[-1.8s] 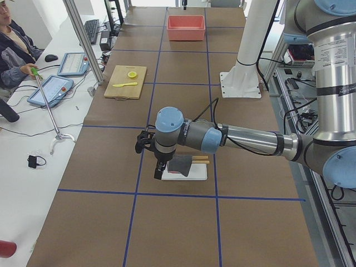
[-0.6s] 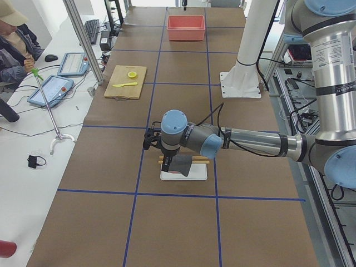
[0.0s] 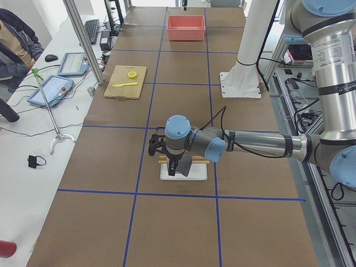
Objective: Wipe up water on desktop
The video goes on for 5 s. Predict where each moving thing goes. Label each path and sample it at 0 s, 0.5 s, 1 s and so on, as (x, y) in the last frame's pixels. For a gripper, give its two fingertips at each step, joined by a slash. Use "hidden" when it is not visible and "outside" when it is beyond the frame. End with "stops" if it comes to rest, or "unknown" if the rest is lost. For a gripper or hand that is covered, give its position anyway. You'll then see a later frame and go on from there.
dark grey cloth: (180, 165) (180, 165) (180, 165) (180, 165) (180, 165) (179, 162) (175, 147) (171, 133) (168, 118) (171, 96) (174, 74)
robot's left gripper: (172, 172)/(176, 154) (174, 169)/(176, 152) (179, 168)/(179, 154) (180, 168)/(180, 160) (180, 167)/(180, 158) (181, 164)/(180, 159) (183, 161)/(183, 160) (183, 147)/(183, 146) (166, 107)/(166, 107) (165, 73)/(164, 73) (172, 61)/(172, 60)
robot's right gripper: (186, 12)/(184, 8) (186, 12)/(184, 8) (186, 13)/(184, 9) (186, 13)/(184, 9) (186, 13)/(184, 9) (186, 13)/(184, 9) (186, 13)/(185, 9) (185, 13)/(184, 10) (180, 22)/(179, 20) (179, 36)/(176, 34) (183, 44)/(178, 41)

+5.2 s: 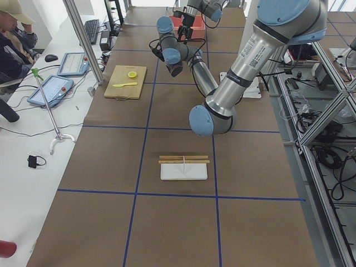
dark grey cloth: (175, 67) (178, 63) (181, 60) (185, 58) (188, 57) (190, 57) (192, 57) (192, 55) (190, 48) (189, 40) (190, 43)
robot's left gripper: (174, 58)/(174, 58) (177, 54)/(177, 53) (180, 51)/(180, 50) (184, 50)/(184, 49) (187, 49)/(187, 49) (188, 49)/(188, 49) (189, 49)/(188, 49) (186, 51)/(184, 49) (176, 55)/(166, 46) (168, 68)/(159, 56) (164, 83)/(155, 70)
robot's right gripper: (185, 46)/(179, 43) (191, 53)/(184, 49) (194, 55)/(187, 51) (195, 55)/(188, 51) (195, 55)/(189, 51) (193, 55)/(192, 54) (193, 54)/(192, 54) (193, 54)/(193, 54) (192, 50)/(192, 50) (190, 40)/(190, 40) (190, 40)/(190, 40)

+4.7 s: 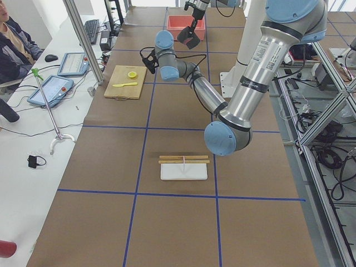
dark grey cloth: (189, 38) (192, 47) (196, 57) (197, 66) (197, 68) (194, 61) (192, 54) (194, 61) (195, 60) (194, 52) (193, 56)
robot's left gripper: (166, 75)/(157, 63) (162, 93)/(154, 80) (161, 114)/(155, 99) (159, 118)/(154, 102) (158, 120)/(152, 104) (155, 123)/(150, 107) (152, 131)/(148, 114) stops
robot's right gripper: (190, 38)/(190, 38) (192, 45)/(192, 45) (195, 57)/(195, 57) (198, 67)/(198, 66) (195, 68)/(195, 68) (191, 55)/(191, 55) (191, 52)/(191, 52) (195, 62)/(195, 62) (195, 62)/(195, 61) (195, 47)/(195, 46) (195, 60)/(195, 59)

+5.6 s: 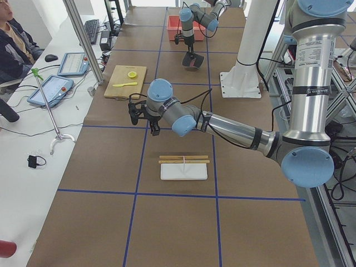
dark grey cloth: (192, 60) (190, 49) (188, 37) (187, 28) stops
robot's left gripper: (152, 132)/(149, 115) (152, 132)/(148, 115) (152, 132)/(149, 115) (153, 131)/(149, 114) (153, 132)/(149, 115) (153, 144)/(153, 126) (150, 173)/(156, 156) (153, 179)/(158, 161) (159, 172)/(162, 155) (164, 173)/(167, 155) (167, 174)/(170, 156)
robot's right gripper: (192, 58)/(192, 58) (188, 32)/(188, 32) (187, 10)/(187, 9) (189, 8)/(187, 4) (190, 9)/(187, 3) (189, 6)/(187, 1) (186, 4)/outside (184, 5)/outside stops

